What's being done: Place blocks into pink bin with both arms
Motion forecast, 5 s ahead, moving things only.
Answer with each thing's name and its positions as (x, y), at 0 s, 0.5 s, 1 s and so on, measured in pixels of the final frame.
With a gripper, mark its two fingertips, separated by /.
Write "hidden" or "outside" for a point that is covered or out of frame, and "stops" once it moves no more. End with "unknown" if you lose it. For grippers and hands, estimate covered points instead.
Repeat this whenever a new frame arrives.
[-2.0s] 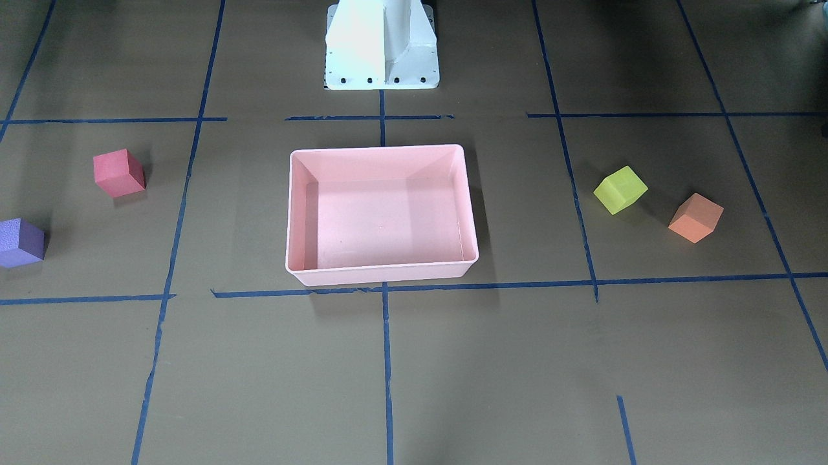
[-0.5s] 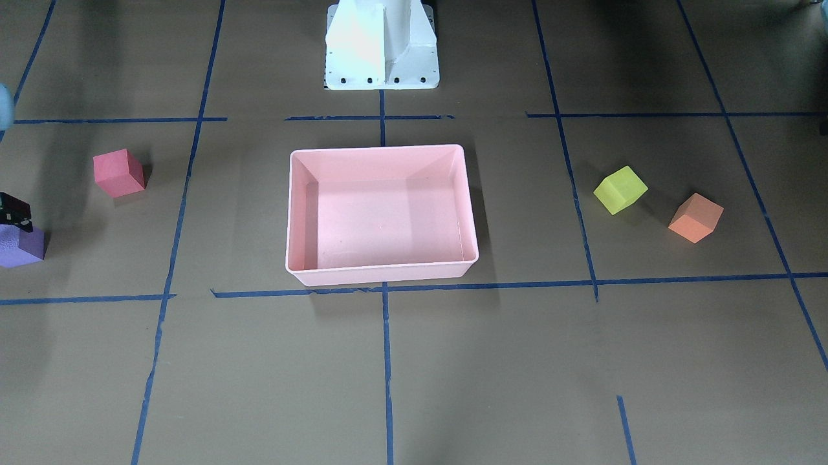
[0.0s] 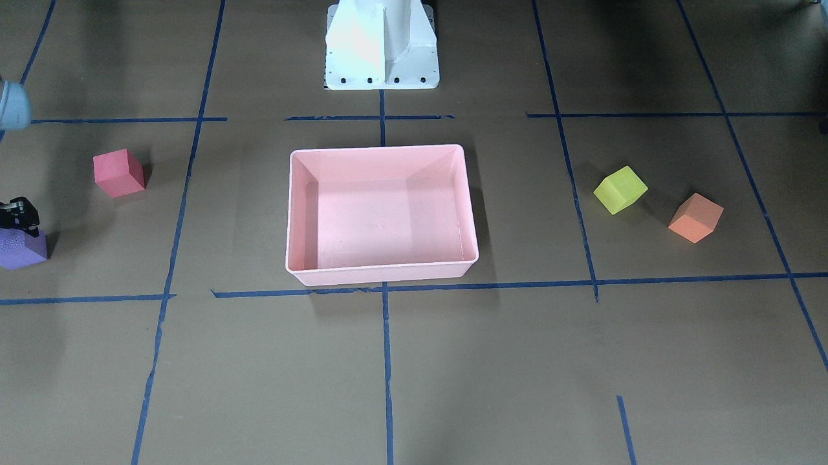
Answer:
purple block: (22, 247) (108, 225) (193, 204) (277, 201) (361, 199) (424, 198) (424, 198) (424, 198) (424, 198) hidden hidden
orange block: (696, 217) (696, 217) (696, 217) (696, 217) (696, 217) (695, 218) (689, 224) (684, 229) (660, 232) (550, 219) (441, 207)
robot's left gripper: outside/(824, 132) outside outside/(813, 166) (817, 190)/(765, 172) (786, 214)/(737, 196) (739, 221)/(694, 205) (717, 221)/(674, 205) (693, 223)/(666, 212) (688, 238)/(659, 229) (597, 225)/(565, 221) (449, 201)/(417, 202)
robot's right gripper: (38, 232)/outside (69, 226)/(33, 233) (209, 197)/(175, 200) (350, 167)/(317, 164) (385, 155)/(334, 150) (366, 145)/(315, 142) (355, 145)/(304, 142) (321, 154)/(267, 155) (241, 165)/(183, 172) (145, 160)/(83, 172) (82, 149)/(23, 164)

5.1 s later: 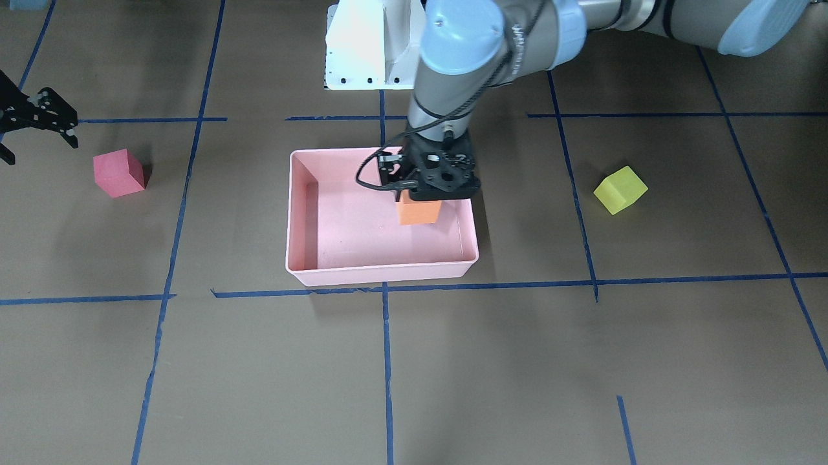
red block: (119, 173) (119, 173) (119, 173) (119, 173) (120, 173) (180, 170) (245, 167) (300, 167) (312, 180) (322, 191) (322, 191)
orange block: (419, 204) (421, 223) (423, 242) stops
robot's left gripper: (433, 200)/(400, 201) (424, 196)/(371, 198) (424, 196)/(372, 198) (426, 196)/(373, 199) (429, 196)/(377, 199) (483, 197)/(431, 191) (564, 199)/(515, 183) (613, 193)/(568, 173) (632, 190)/(589, 168) (635, 195)/(598, 168) (638, 200)/(603, 171)
robot's right gripper: (75, 147)/(17, 162) (69, 153)/(14, 165) (117, 157)/(68, 169) (131, 163)/(84, 173) (140, 170)/(106, 177) (165, 162)/(133, 169) (249, 170)/(216, 171) (332, 165)/(297, 162) (353, 164)/(304, 159) (344, 157)/(294, 154) (341, 157)/(291, 154)

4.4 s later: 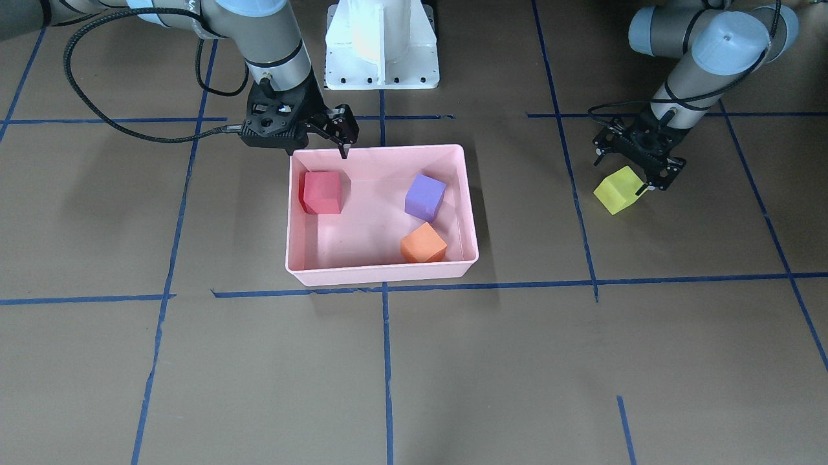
yellow block: (620, 190) (620, 190) (620, 190) (617, 190) (614, 192) (611, 202) (588, 206) (493, 193) (412, 182) (397, 184) (383, 185)
robot's left gripper: (635, 194)/(597, 168) (638, 199)/(602, 170) (641, 203)/(606, 176) (636, 200)/(603, 172) (627, 201)/(600, 178) (623, 201)/(601, 182) (611, 218)/(584, 203) (520, 200)/(489, 193) (420, 182)/(383, 179) (477, 175)/(427, 168) (647, 190)/(593, 175)
robot's right gripper: (345, 157)/(295, 154) (341, 157)/(292, 153) (337, 158)/(288, 154) (333, 159)/(284, 155) (334, 158)/(284, 155) (319, 166)/(267, 166) (251, 175)/(195, 182) (109, 181)/(47, 199) (13, 170)/outside outside outside

